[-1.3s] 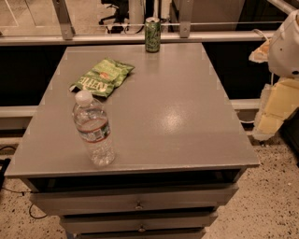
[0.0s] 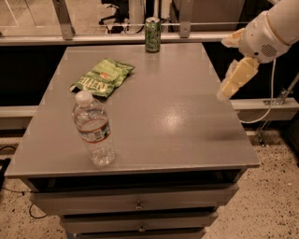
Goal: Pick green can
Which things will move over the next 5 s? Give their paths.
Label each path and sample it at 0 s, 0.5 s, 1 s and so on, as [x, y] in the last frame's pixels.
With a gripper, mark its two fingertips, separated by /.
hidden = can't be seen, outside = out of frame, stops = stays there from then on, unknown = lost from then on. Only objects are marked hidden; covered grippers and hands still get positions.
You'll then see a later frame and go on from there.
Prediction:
robot gripper: [220, 98]/[224, 80] [193, 79]/[200, 64] [183, 71]/[192, 57] [178, 66]/[187, 53] [166, 54]/[173, 43] [155, 45]/[160, 35] [147, 43]/[153, 34] [142, 44]/[149, 34] [139, 43]/[147, 34] [137, 42]/[146, 33] [141, 39]/[148, 31]

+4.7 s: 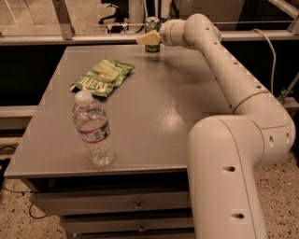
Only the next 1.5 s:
green soda can: [152, 35] [156, 34] [159, 32] [162, 31]
robot gripper: [137, 41]/[146, 33] [143, 38]/[149, 30] [148, 34]/[153, 28] [152, 32]/[155, 27]

